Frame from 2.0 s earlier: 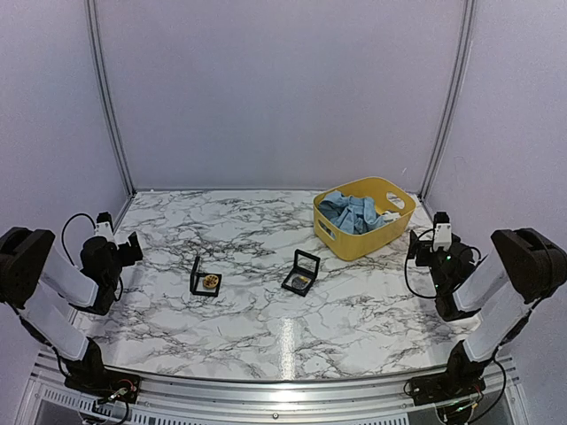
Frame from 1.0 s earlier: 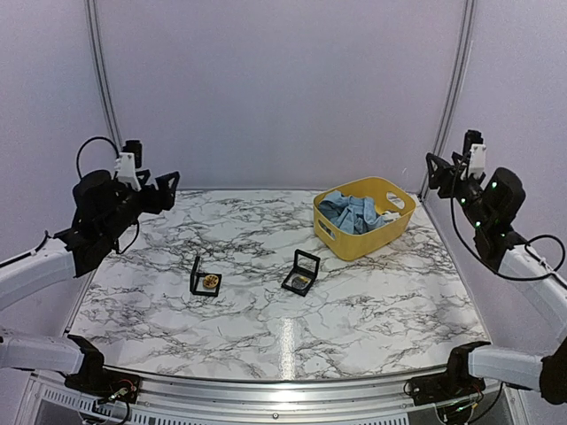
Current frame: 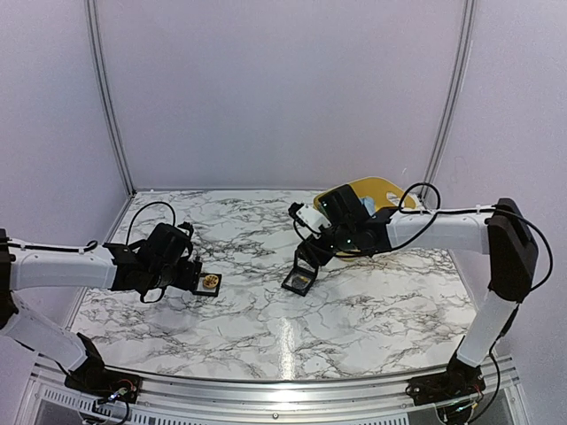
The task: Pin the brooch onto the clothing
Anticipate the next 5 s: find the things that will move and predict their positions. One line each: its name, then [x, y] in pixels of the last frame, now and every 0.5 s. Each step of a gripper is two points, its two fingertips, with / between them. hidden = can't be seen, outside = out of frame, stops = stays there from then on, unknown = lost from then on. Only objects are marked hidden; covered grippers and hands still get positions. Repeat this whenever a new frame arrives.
black display case with gold brooch: [205, 278] [204, 278] [193, 266] [167, 221] [148, 215] stops
black display case with silvery brooch: [301, 274] [301, 274] [301, 274] [301, 274] [301, 274] [301, 274] [301, 274] [300, 275] [335, 285] [371, 275] [412, 264]
robot's left gripper: [173, 264]/[199, 271] [184, 269]/[192, 271] [180, 262]/[182, 263] [153, 211]/[154, 211] [135, 207]/[137, 207] [133, 211]/[135, 212] [125, 211]/[144, 213] [112, 179]/[137, 179] [133, 183]/[160, 183] [141, 175]/[168, 175] [146, 154]/[172, 156]
robot's right gripper: [299, 254]/[316, 238] [305, 258]/[316, 247] [304, 264]/[313, 255] [305, 265]/[314, 256] [304, 266]/[313, 257] [303, 267]/[313, 257] [303, 268]/[313, 258] [308, 265]/[310, 263] [342, 276]/[343, 275] [385, 267]/[386, 267] [427, 256]/[428, 256]

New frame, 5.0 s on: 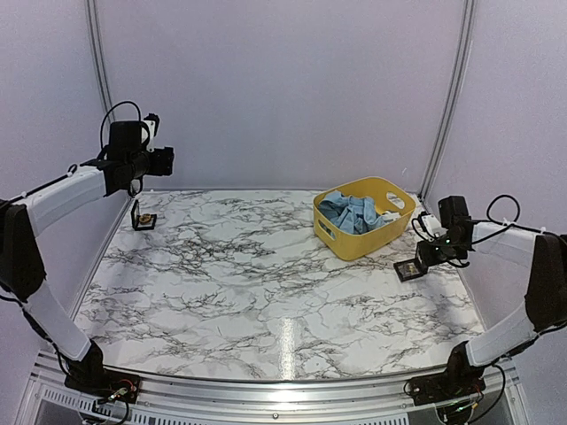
black display case with silvery brooch: [411, 265] [430, 260] [436, 258] stops
light blue printed T-shirt: [354, 214] [354, 214] [354, 214] [354, 214] [352, 213] [286, 170] [220, 127] [254, 296] [260, 303] [261, 297] [261, 297]
robot's left gripper: [145, 154]/[172, 157] [152, 156]/[178, 160] [151, 155]/[178, 158] [150, 152]/[180, 155] [174, 170]/[204, 176] [173, 169]/[204, 175] [157, 154]/[190, 159] [134, 151]/[169, 154] [136, 156]/[171, 159] [141, 160]/[175, 164] [146, 162]/[180, 166]
robot's right gripper: [424, 257]/[425, 256] [449, 249]/[450, 249] [442, 253]/[451, 252] [427, 204]/[455, 203] [344, 203]/[369, 198] [356, 199]/[356, 199] [257, 85]/[258, 84] [257, 275]/[261, 263] [280, 242]/[288, 238] [283, 251]/[297, 238] [329, 265]/[329, 264]

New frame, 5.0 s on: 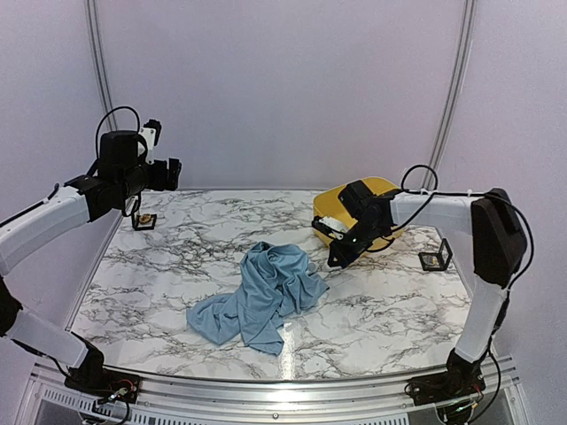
yellow plastic basket: [361, 215] [363, 200] [369, 190] stops
light blue printed T-shirt: [261, 297] [261, 297] [261, 297] [261, 297] [262, 285] [268, 215] [268, 139] [244, 230] [234, 246] stops
robot's left gripper: [146, 162]/[180, 166] [146, 162]/[180, 166] [146, 163]/[180, 169] [156, 170]/[188, 176] [238, 262]/[258, 290] [248, 288]/[252, 291] [197, 110]/[197, 110] [193, 218]/[201, 225] [165, 250]/[192, 256] [139, 284]/[168, 273] [159, 279]/[160, 279]
robot's right gripper: [329, 265]/[329, 264] [327, 230]/[327, 229] [361, 213]/[361, 213] [298, 200]/[301, 199] [297, 248]/[309, 236] [301, 266]/[301, 266] [312, 102]/[313, 102] [296, 254]/[303, 237] [319, 246]/[330, 236] [309, 249]/[320, 244] [321, 257]/[321, 257]

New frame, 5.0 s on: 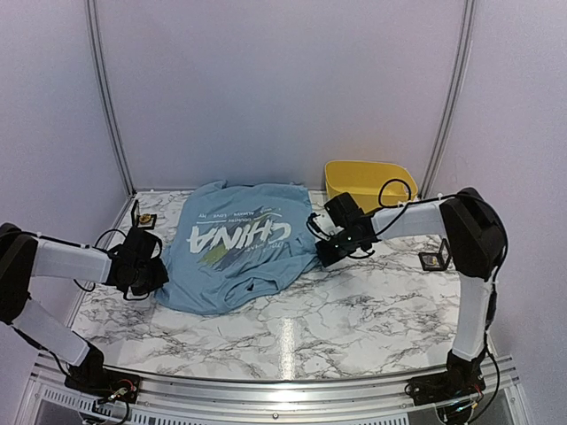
light blue printed T-shirt: [235, 247] [247, 261] [248, 266] [248, 266] [248, 264] [254, 219] [251, 245] [249, 272] [248, 279] stops
robot's left gripper: [159, 279]/[160, 279] [147, 290]/[147, 290] [146, 296]/[146, 296] [145, 295]/[145, 295] [145, 294]/[145, 294] [162, 171]/[162, 171] [142, 184]/[142, 184] [153, 303]/[155, 302] [126, 289]/[143, 278] [131, 297]/[149, 287] [138, 303]/[155, 291]
robot's right gripper: [321, 257]/[321, 257] [355, 294]/[358, 293] [361, 287]/[371, 284] [318, 292]/[331, 286] [327, 303]/[340, 302] [305, 162]/[306, 162] [340, 192]/[340, 192] [351, 323]/[352, 323] [353, 276]/[365, 276] [349, 278]/[356, 277] [317, 296]/[328, 290]

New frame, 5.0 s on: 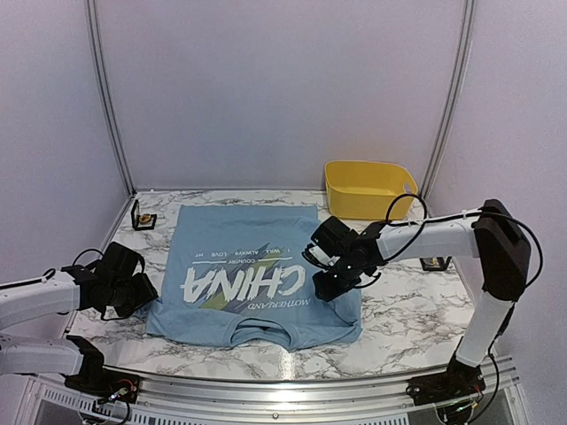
robot's left gripper: [138, 303]/[155, 291] [140, 306]/[156, 294] [135, 303]/[148, 289] [137, 317]/[144, 310] [141, 319]/[149, 311] [149, 317]/[149, 317] [132, 305]/[132, 305] [114, 312]/[128, 305] [166, 291]/[178, 294] [240, 326]/[252, 347] [239, 333]/[245, 344]
robot's right gripper: [317, 296]/[328, 290] [334, 285]/[335, 284] [403, 300]/[403, 300] [403, 309]/[410, 310] [355, 251]/[365, 251] [311, 268]/[316, 267] [313, 250]/[318, 249] [312, 241]/[318, 238] [307, 318]/[309, 316] [306, 328]/[314, 323] [309, 328]/[309, 328]

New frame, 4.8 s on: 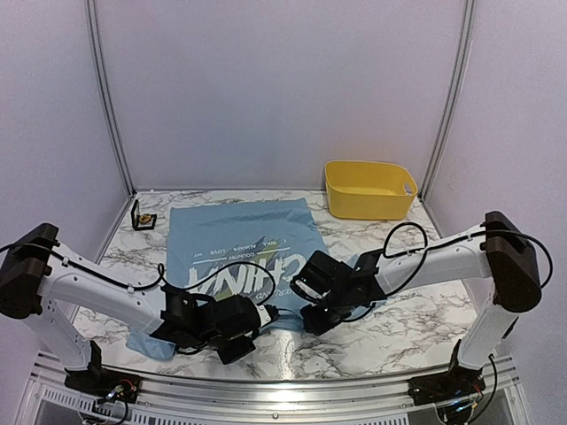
light blue printed T-shirt: [251, 276] [251, 281] [251, 287] [252, 300] [252, 300] [252, 300] [252, 298] [252, 297] [251, 288] stops
robot's left gripper: [241, 329]/[251, 347] [242, 337]/[242, 337] [240, 367]/[240, 367] [224, 376]/[230, 396] [179, 293]/[189, 295] [158, 305]/[169, 305] [152, 293]/[165, 293] [178, 248]/[190, 248] [189, 227]/[201, 229] [186, 211]/[200, 214] [170, 206]/[187, 208]
robot's right gripper: [306, 329]/[311, 327] [311, 329]/[311, 329] [321, 356]/[322, 356] [310, 372]/[324, 361] [342, 269]/[343, 269] [365, 266]/[365, 266] [357, 241]/[357, 241] [307, 233]/[307, 233] [307, 222]/[307, 222] [305, 218]/[305, 218] [357, 246]/[357, 246]

